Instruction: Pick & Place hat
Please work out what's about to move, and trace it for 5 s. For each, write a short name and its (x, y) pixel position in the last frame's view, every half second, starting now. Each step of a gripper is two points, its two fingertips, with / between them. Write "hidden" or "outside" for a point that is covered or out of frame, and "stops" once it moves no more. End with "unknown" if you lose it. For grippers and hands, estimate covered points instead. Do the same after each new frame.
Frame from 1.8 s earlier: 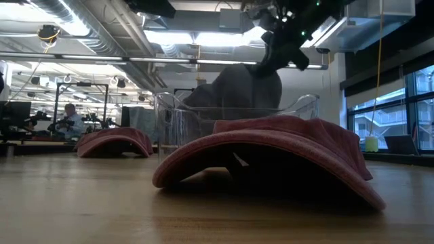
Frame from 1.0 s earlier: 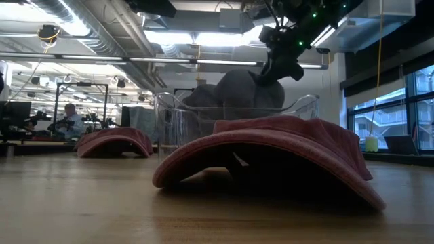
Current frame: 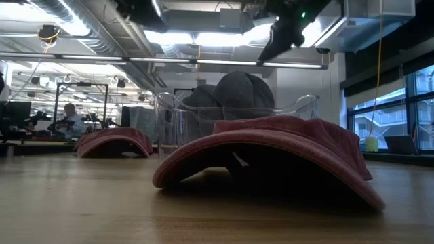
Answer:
red baseball cap: (114, 142) (114, 142) (114, 142) (113, 143) (113, 145) (117, 147) (120, 145) (119, 126) (146, 81) (189, 41) (205, 28)
robot's left gripper: (165, 31)/(166, 30) (143, 74)/(146, 76) (113, 104)/(123, 107) (105, 125)/(111, 128) (111, 145)/(112, 144) (118, 160)/(115, 164) (118, 160)/(118, 160) (125, 105)/(125, 105) (145, 54)/(145, 54) (178, 0)/(178, 0) outside
robot's right gripper: (261, 62)/(260, 60) (274, 52)/(274, 55) (270, 49)/(270, 52) (270, 49)/(270, 52) (270, 49)/(270, 52) (270, 51)/(270, 53) (270, 51)/(270, 54) (266, 44)/(266, 47) (250, 18)/(249, 27) outside/(226, 3) outside/(228, 11)

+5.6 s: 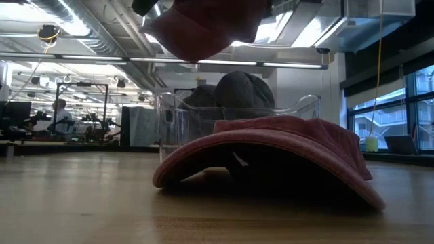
red baseball cap: (206, 26) (203, 24) (209, 29) (230, 50) (216, 46) (217, 55) (214, 72) (209, 94) (207, 105) (207, 108) (207, 109)
robot's left gripper: outside outside outside outside outside outside outside (166, 5)/(167, 6) stops
robot's right gripper: outside/(233, 4) outside/(237, 10) (236, 12)/(236, 13) (235, 7)/(235, 7) (239, 0)/(239, 0) (238, 3)/(238, 3) (232, 29)/(232, 29) (226, 57)/(226, 57) (230, 69)/(227, 68) (231, 42)/(229, 42) (269, 41)/(268, 49)

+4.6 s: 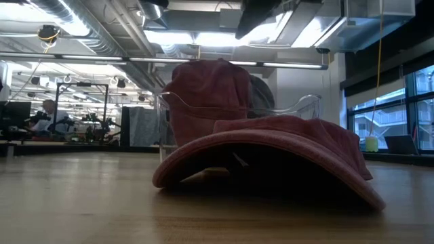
red baseball cap: (271, 159) (271, 159) (271, 159) (270, 160) (271, 160) (281, 160) (296, 146) (265, 71) (247, 37) (252, 41) (247, 45)
robot's right gripper: (239, 35)/(237, 39) (279, 51)/(282, 58) (293, 103)/(306, 112) (303, 137)/(313, 140) (299, 184)/(309, 181) (316, 196)/(317, 195) (310, 122)/(310, 122) outside outside outside outside

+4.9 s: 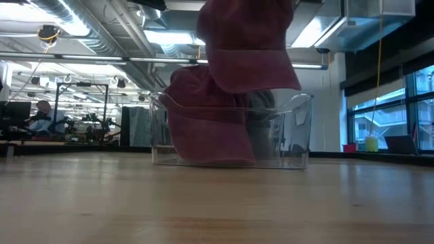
red baseball cap: (248, 41) (245, 58) (237, 82) (235, 102) (236, 106) (235, 108) stops
robot's left gripper: (165, 9)/(163, 6) (164, 9)/(163, 6) (164, 10)/(164, 8) (164, 10)/(164, 8) (164, 10)/(164, 8) (164, 9)/(164, 8) (161, 11)/(160, 9) (128, 10)/(125, 1) (116, 41)/(112, 34) (110, 39)/(104, 31) (108, 49)/(103, 42)
robot's right gripper: outside (259, 13)/(259, 13) (249, 23)/(249, 23) (260, 56)/(260, 56) (263, 59)/(262, 56) (260, 59)/(257, 53) (271, 38)/(269, 37) (331, 25)/(323, 35) (348, 32)/(338, 45) (356, 31)/(345, 44) (367, 31)/(354, 43)

